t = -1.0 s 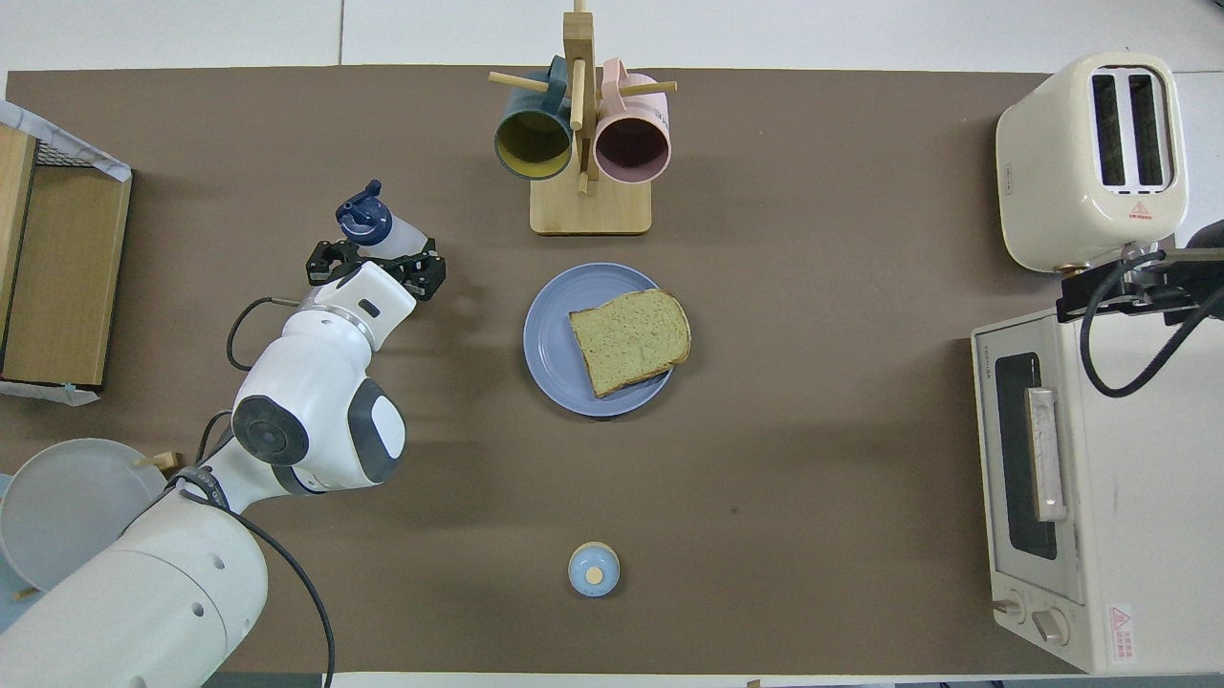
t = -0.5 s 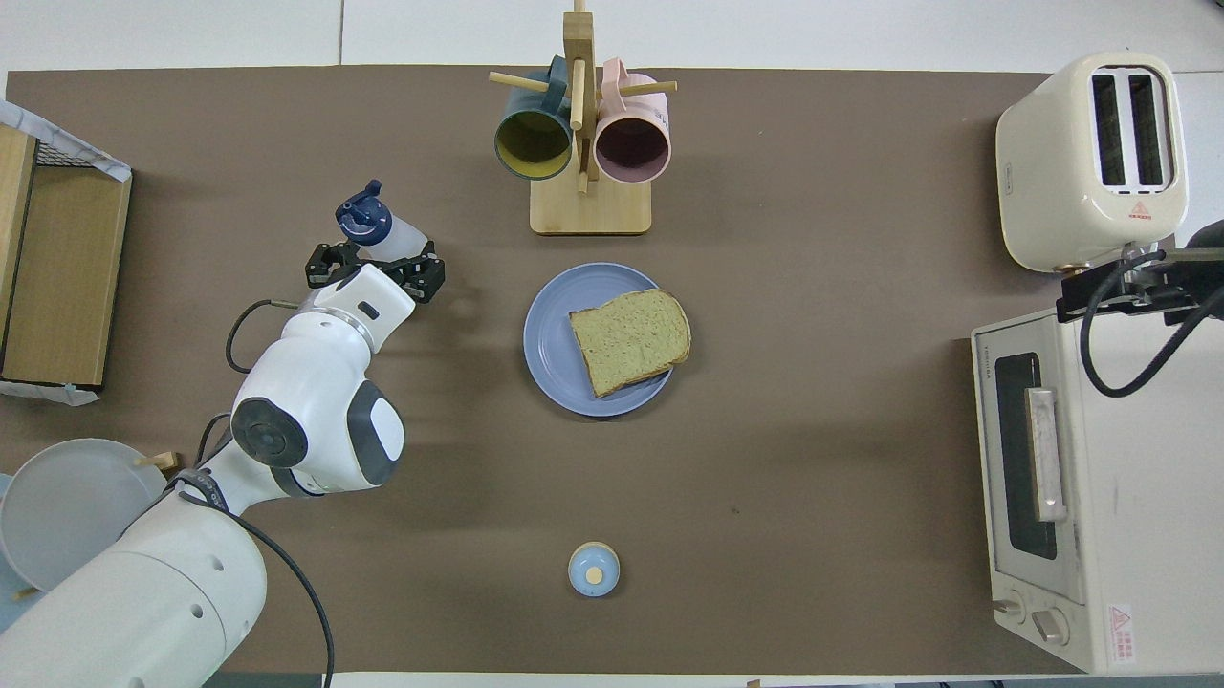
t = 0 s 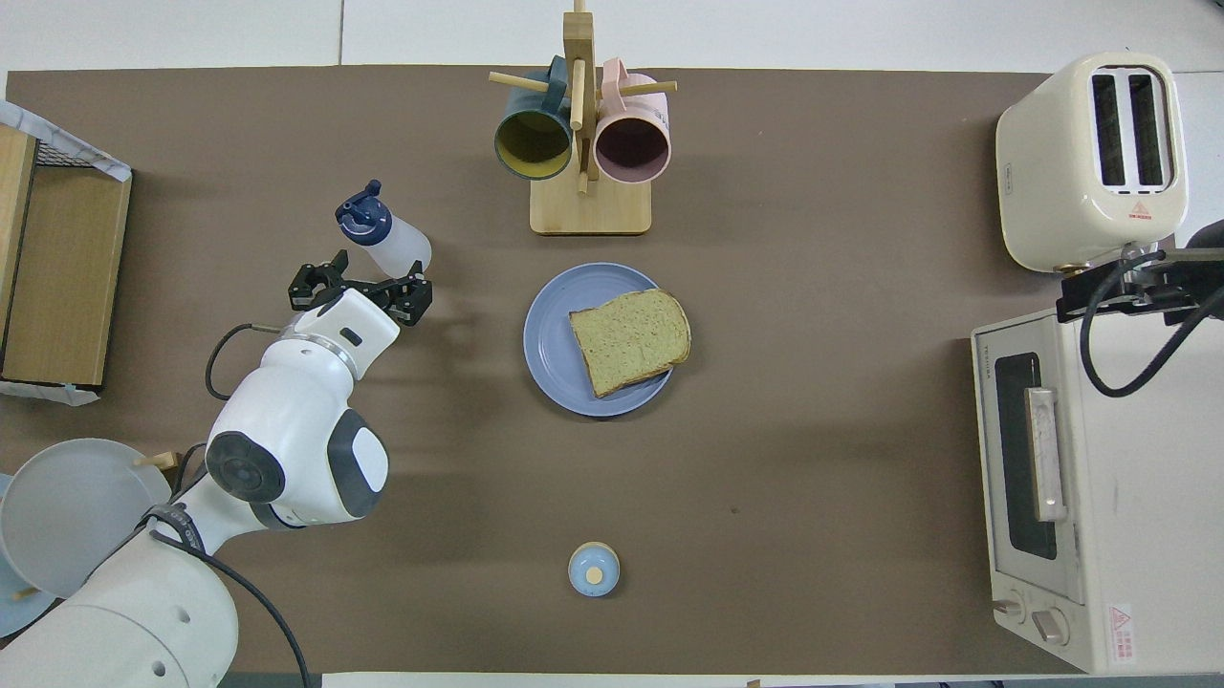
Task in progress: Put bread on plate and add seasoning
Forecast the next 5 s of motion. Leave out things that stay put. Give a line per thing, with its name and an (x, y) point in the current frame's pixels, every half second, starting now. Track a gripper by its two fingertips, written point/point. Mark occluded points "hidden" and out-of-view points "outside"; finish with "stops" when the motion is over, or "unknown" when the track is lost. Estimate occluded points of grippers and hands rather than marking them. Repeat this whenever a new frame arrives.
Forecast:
robot's left gripper: (409, 266)/(340, 257) (408, 292)/(336, 280) (408, 322)/(335, 304) (359, 320)/(284, 300) (273, 314)/(190, 288) (197, 312)/(105, 287) (150, 287)/(47, 269) (145, 286)/(40, 271) (159, 296)/(53, 284) (165, 299)/(56, 303) (147, 290)/(39, 302)

